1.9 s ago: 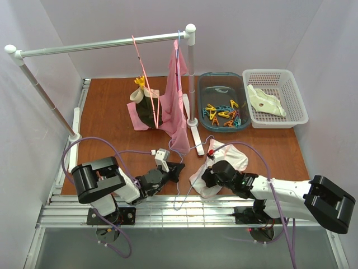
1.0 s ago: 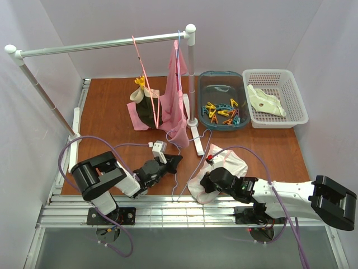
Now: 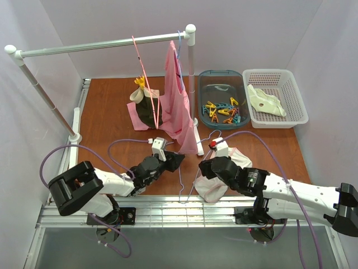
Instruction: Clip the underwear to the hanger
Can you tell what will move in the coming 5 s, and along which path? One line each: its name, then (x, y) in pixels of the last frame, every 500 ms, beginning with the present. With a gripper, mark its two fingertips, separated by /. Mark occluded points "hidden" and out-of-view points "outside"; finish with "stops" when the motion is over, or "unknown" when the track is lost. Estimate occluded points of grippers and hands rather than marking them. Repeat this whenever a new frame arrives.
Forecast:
left gripper: (185, 155)/(177, 169) (184, 163)/(177, 176) (180, 164)/(172, 177) (177, 163)/(169, 178) (176, 164)/(168, 178) (175, 164)/(168, 178) stops
right gripper: (199, 165)/(205, 177) (220, 126)/(223, 137) (215, 102)/(217, 112) (211, 106)/(213, 115) (212, 110)/(214, 118) (213, 112)/(215, 119) (212, 113)/(216, 119) (211, 113)/(216, 118) (211, 114)/(215, 120) (207, 115)/(212, 122) (205, 117)/(211, 123)

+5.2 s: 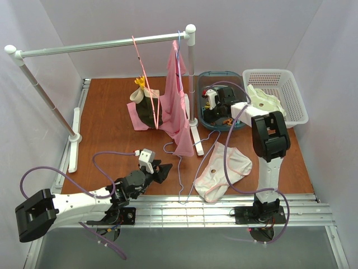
left gripper: (172, 164)/(165, 179) (172, 164)/(164, 179) (171, 163)/(164, 178) (171, 163)/(164, 178) (172, 165)/(165, 179) (173, 166)/(166, 179) (174, 167)/(168, 180) (175, 168)/(169, 181) (176, 169)/(171, 181) (177, 171)/(172, 182) (178, 172)/(174, 182)
right gripper: (204, 117)/(211, 123) (206, 121)/(212, 127) (207, 124)/(213, 131) (208, 127)/(213, 135) (206, 131)/(212, 138) (205, 135)/(210, 142) (204, 139)/(208, 145) (202, 143)/(207, 149) (201, 146)/(205, 153) (200, 150)/(203, 156) (198, 154)/(202, 160)

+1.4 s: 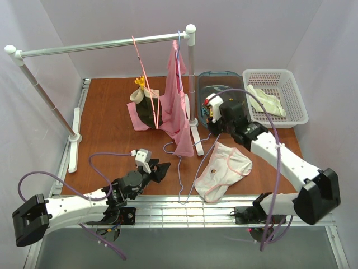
left gripper: (171, 163)/(163, 178) (172, 164)/(165, 179) (173, 166)/(166, 179) (174, 167)/(168, 180) (174, 168)/(169, 180) (175, 169)/(170, 181) (176, 170)/(172, 182) (177, 172)/(173, 182) (178, 173)/(175, 183) (179, 174)/(176, 183) (180, 175)/(177, 184)
right gripper: (208, 127)/(214, 134) (207, 130)/(212, 138) (205, 134)/(210, 141) (204, 138)/(209, 145) (203, 142)/(207, 148) (201, 146)/(205, 152) (200, 149)/(204, 155) (199, 153)/(202, 159) (197, 157)/(200, 163) (196, 161)/(199, 166) (195, 164)/(197, 170)

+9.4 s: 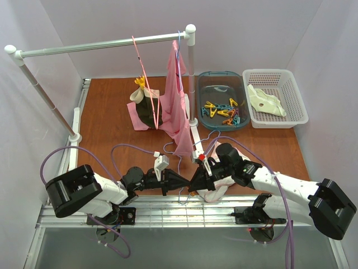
orange clothespin: (191, 192) (187, 181) (177, 172) (166, 174) (164, 173) (164, 173) hidden hidden hidden (173, 174) (176, 178)
left gripper: (190, 182)/(189, 184) (184, 174)/(183, 183) (168, 159)/(162, 171) (164, 160)/(158, 173) (165, 159)/(158, 173) (165, 160)/(159, 174) (165, 161)/(159, 174) (164, 161)/(159, 174) (164, 160)/(162, 171) (162, 158)/(167, 165) (165, 160)/(167, 171)
right gripper: (189, 188)/(191, 191) (187, 179)/(187, 183) (175, 170)/(178, 174) (165, 173)/(168, 176) (167, 172)/(169, 176) (166, 172)/(168, 176) (164, 172)/(166, 176) (164, 172)/(166, 176) (167, 173)/(169, 177) (173, 174)/(174, 179) (178, 177)/(177, 183)

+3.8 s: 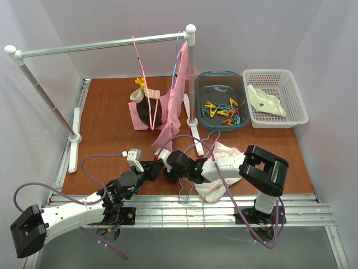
orange clothespin: hidden (172, 173) (175, 177) (174, 178) (171, 176) (167, 169) (166, 168) (167, 167) (171, 168) (175, 169) (178, 173)
left gripper: (164, 161)/(159, 174) (162, 158)/(166, 165) (164, 160)/(166, 170) (167, 161)/(168, 171) (169, 161)/(169, 171) (170, 162)/(168, 173) (170, 162)/(169, 172) (171, 163)/(170, 169) (175, 162)/(173, 168) (178, 162)/(176, 167) (181, 165)/(178, 170)
right gripper: (164, 173)/(167, 176) (171, 174)/(172, 178) (177, 176)/(176, 182) (176, 176)/(175, 182) (173, 174)/(172, 180) (169, 168)/(167, 175) (168, 166)/(167, 173) (171, 166)/(169, 174) (181, 165)/(176, 173) (191, 164)/(184, 172) (200, 164)/(192, 173)

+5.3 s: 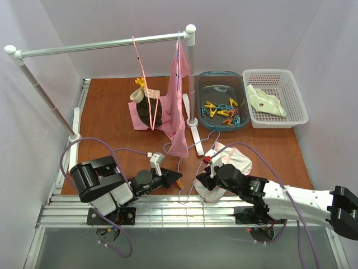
white underwear with pink trim: (222, 171) (222, 171) (221, 173) (221, 176) (220, 179) (219, 181) stops
orange clothespin: (179, 183) (181, 182) (181, 184) (182, 184) (183, 184) (186, 183) (187, 184) (188, 184) (189, 186) (191, 188) (193, 189)
left gripper: (182, 174)/(180, 179) (184, 174)/(181, 178) (184, 175)/(181, 180) (185, 176)/(182, 181) (187, 176)/(184, 180) (189, 175)/(186, 180) (190, 175)/(187, 180) (191, 176)/(188, 181) (193, 177)/(189, 182) (195, 179)/(191, 184) (197, 180)/(193, 185)
right gripper: (204, 169)/(196, 177) (201, 179)/(197, 186) (199, 184)/(199, 192) (198, 190)/(201, 199) (198, 192)/(202, 202) stops

